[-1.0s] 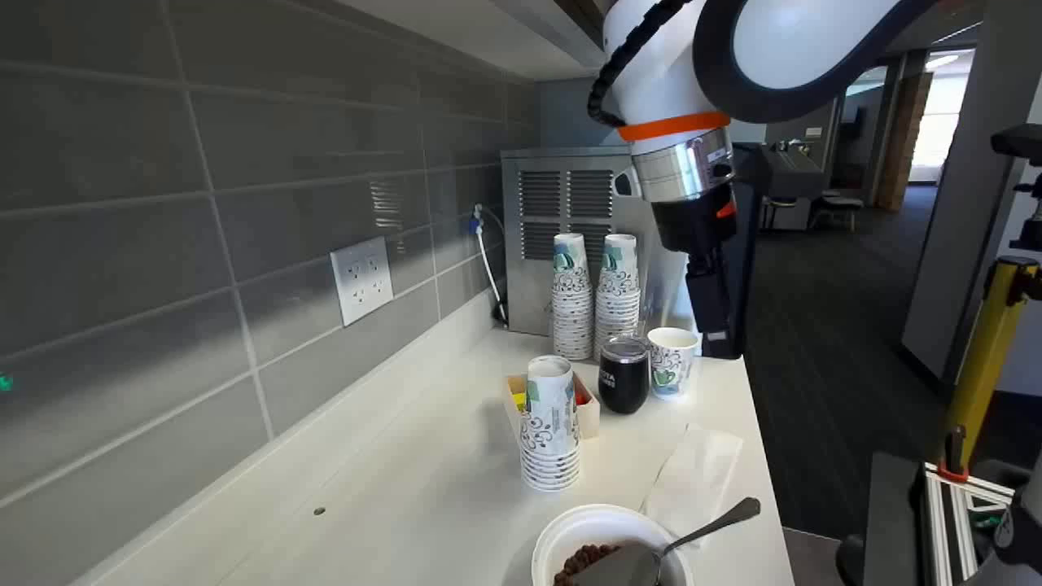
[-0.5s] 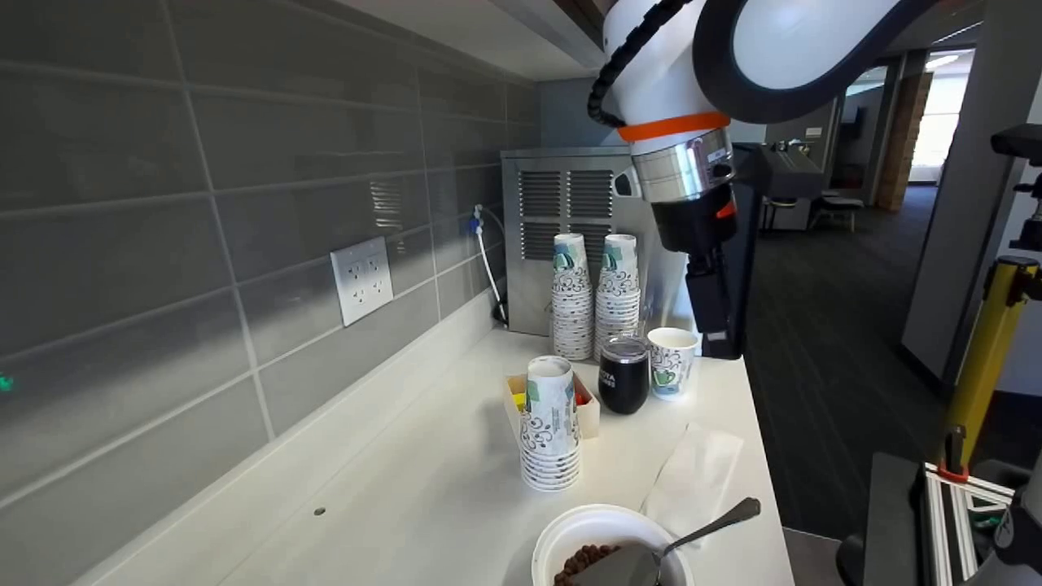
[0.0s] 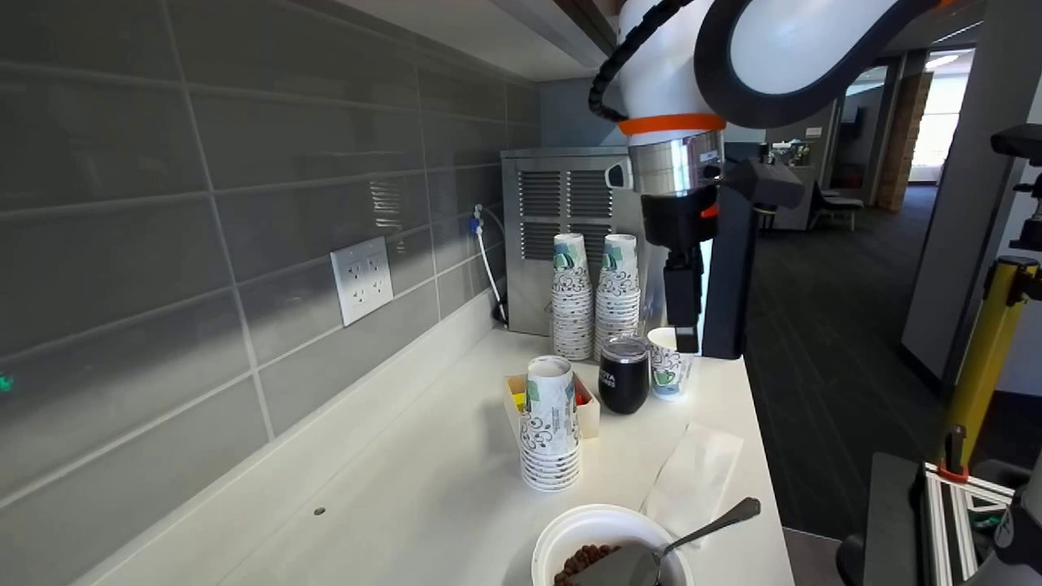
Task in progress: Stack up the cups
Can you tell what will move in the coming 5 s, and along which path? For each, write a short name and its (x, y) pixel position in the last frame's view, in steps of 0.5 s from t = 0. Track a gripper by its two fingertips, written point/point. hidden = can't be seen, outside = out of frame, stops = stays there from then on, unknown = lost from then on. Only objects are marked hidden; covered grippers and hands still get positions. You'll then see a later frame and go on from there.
patterned paper cup pair: (550, 409) (550, 409) (550, 409) (550, 409) (550, 409) (547, 409) (543, 409) (539, 409) (566, 393) (605, 358) (653, 318)
short stack of patterned paper cups: (550, 436) (550, 436) (550, 436) (550, 436) (550, 436) (546, 437) (541, 438) (536, 439) (562, 447) (580, 451) (580, 451)
gripper: (692, 313)/(690, 349) (641, 328)/(632, 354) (603, 351)/(588, 375) (578, 336)/(557, 357) (570, 340)/(543, 360) (566, 352)/(545, 368) (554, 360)/(550, 363) (552, 364)/(549, 366) (576, 346)/(574, 348) (610, 312)/(609, 314) (659, 269)/(658, 271)

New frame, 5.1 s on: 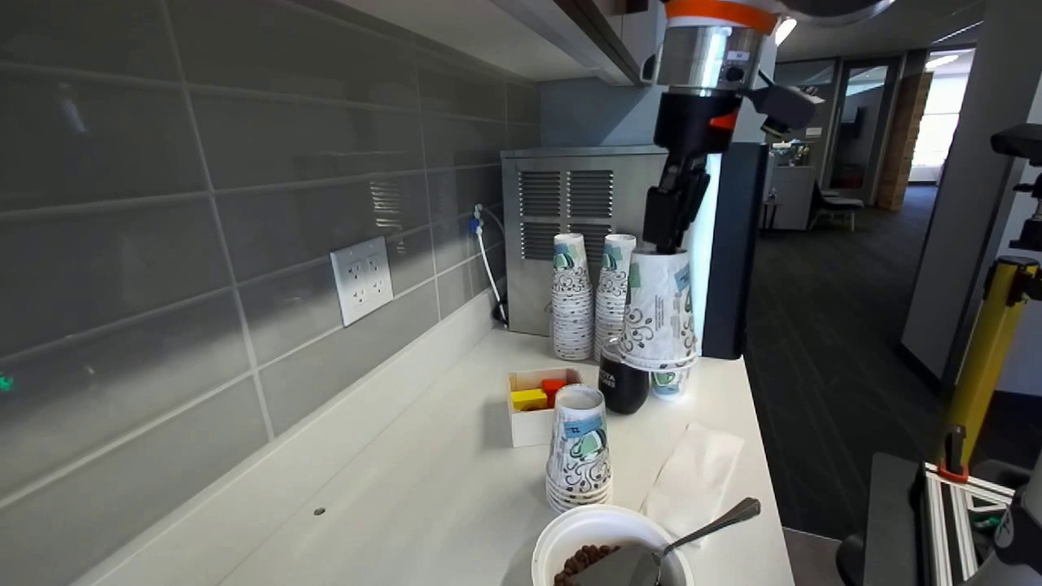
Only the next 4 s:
patterned paper cup pair: (659, 313) (674, 257) (656, 226) (642, 204) (634, 208) (625, 218) (620, 219) (619, 233) (619, 257)
gripper: (666, 261)/(664, 263) (697, 216)/(694, 217) (680, 195)/(677, 196) (665, 174)/(662, 175) (658, 183)/(654, 184) (648, 193)/(645, 194) (642, 192)/(639, 192) (642, 198)/(631, 200) (657, 189)/(623, 196)

